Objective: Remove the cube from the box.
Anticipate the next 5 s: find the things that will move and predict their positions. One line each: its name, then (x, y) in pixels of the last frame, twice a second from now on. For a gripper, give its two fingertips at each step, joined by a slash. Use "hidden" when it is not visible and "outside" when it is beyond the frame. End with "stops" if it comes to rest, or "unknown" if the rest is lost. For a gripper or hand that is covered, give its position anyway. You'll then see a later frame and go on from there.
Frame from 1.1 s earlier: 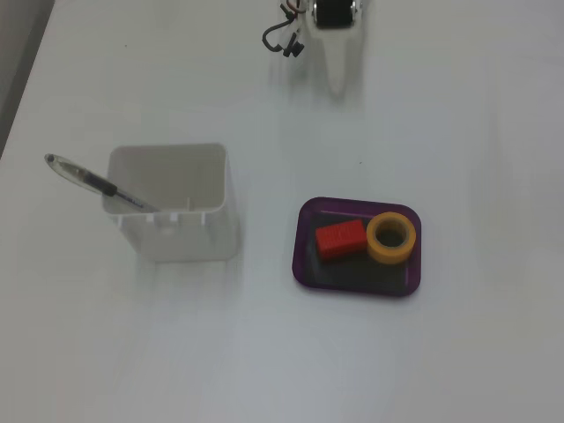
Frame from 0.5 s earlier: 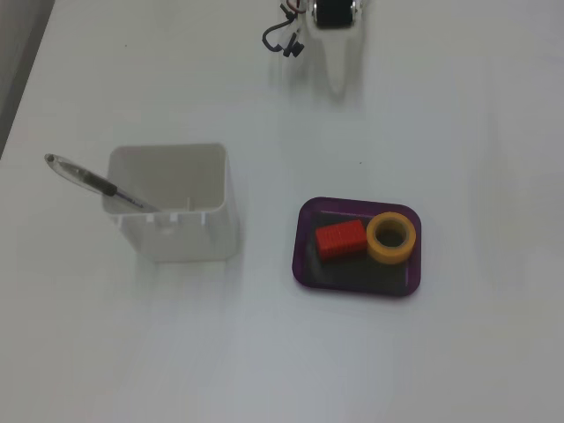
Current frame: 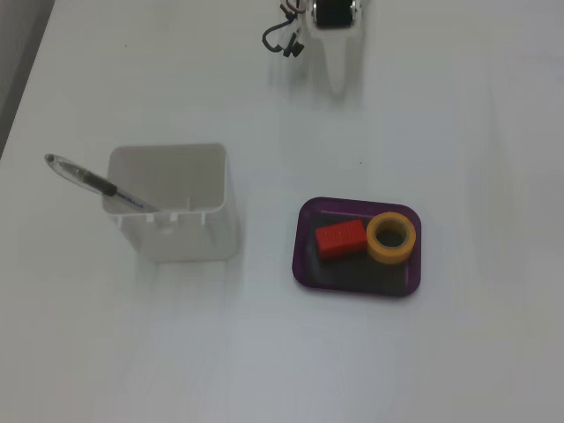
red cube: (341, 240) (341, 240) (341, 240) (341, 240) (341, 240) (341, 240) (341, 239) (340, 239) (339, 239) (336, 226) (351, 123)
gripper: (337, 86)/(337, 87) (338, 74)/(338, 74) (338, 87)/(342, 94) (336, 151)/(343, 165) (317, 207)/(322, 225) (320, 208)/(327, 234) (339, 208)/(347, 234) (344, 216)/(353, 240) (338, 220)/(346, 246) (341, 225)/(343, 231) (355, 145)/(358, 150)

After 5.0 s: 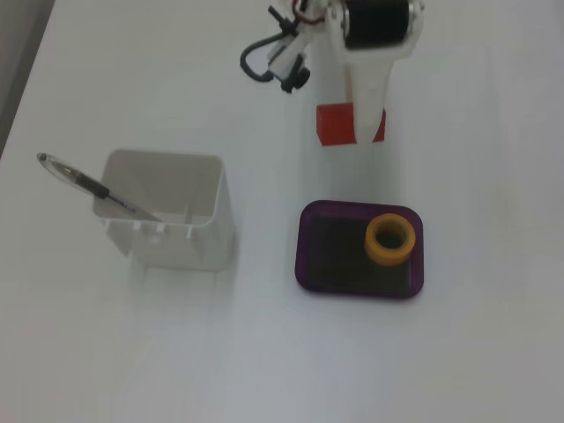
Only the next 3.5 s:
red cube: (351, 123) (333, 124) (316, 126) (310, 133) (311, 135) (311, 137) (312, 139) (313, 142)
gripper: (355, 145)/(358, 150) (346, 105)/(347, 110) (319, 126)/(319, 131) (317, 140)/(317, 145) (317, 140)/(317, 145) (317, 141)/(317, 146) (317, 142)/(317, 149) (319, 110)/(319, 123)

